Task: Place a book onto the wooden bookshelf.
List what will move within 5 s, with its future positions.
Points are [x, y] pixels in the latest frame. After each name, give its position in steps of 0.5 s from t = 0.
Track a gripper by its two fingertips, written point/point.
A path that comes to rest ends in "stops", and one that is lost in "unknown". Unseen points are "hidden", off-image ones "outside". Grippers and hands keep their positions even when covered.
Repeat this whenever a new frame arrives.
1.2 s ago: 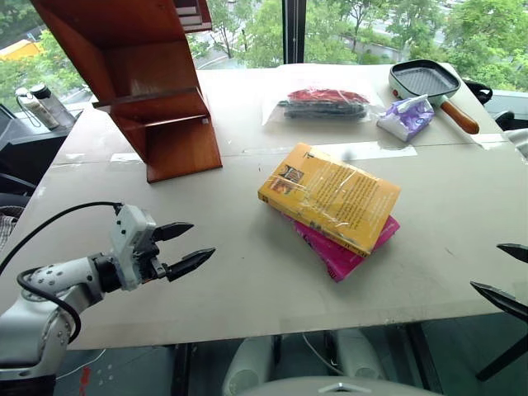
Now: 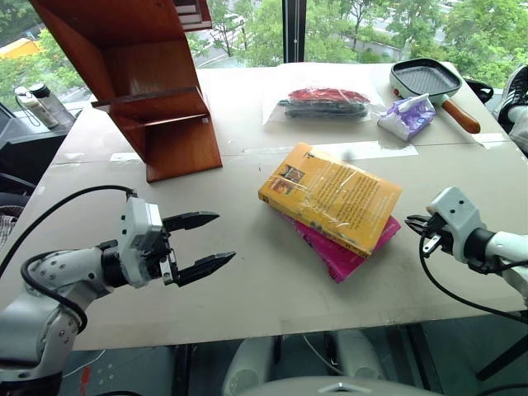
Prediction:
yellow book: [331, 197] [316, 195] [299, 194] [295, 195] [289, 198] [277, 204] [277, 205] [278, 205] [250, 167] [200, 103] [150, 40]
pink book: [335, 221] [320, 219] [304, 218] [300, 219] [299, 218] [299, 217] [299, 216] stops
left gripper: [219, 215]/[236, 253] [222, 219]/[240, 257] [214, 221]/[233, 257] [200, 223]/[219, 258] [191, 226]/[210, 259] [187, 230]/[208, 258] [201, 230]/[207, 243] [245, 210]/[236, 223] [240, 162]/[230, 176] [199, 98]/[188, 113] [158, 35]/[147, 49]
right gripper: [407, 217]/[404, 221] [372, 221]/[370, 226] [365, 223]/[364, 228] [365, 199]/[364, 204] [349, 173]/[348, 178] [323, 175]/[322, 180] [382, 182]/[375, 218] [405, 185]/[396, 239] [411, 171]/[397, 222] [424, 146]/[407, 192] [438, 120]/[416, 162]

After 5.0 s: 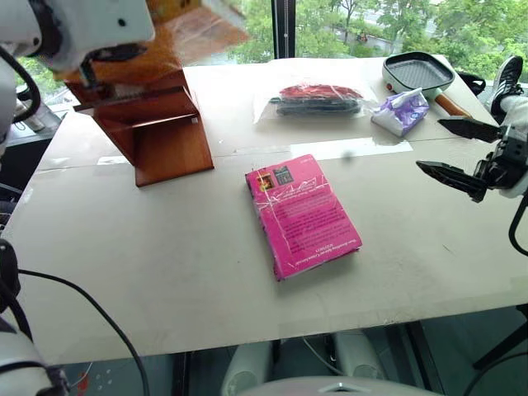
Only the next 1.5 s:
yellow book: [150, 40] [140, 74] [132, 82] [142, 81]
left gripper: [158, 35]/[147, 49] [144, 58]/[139, 82] [134, 42]/[151, 92] [232, 133]/[255, 164]
right gripper: [438, 120]/[416, 162] [431, 100]/[410, 143] [430, 89]/[409, 133] [439, 111]/[416, 148]

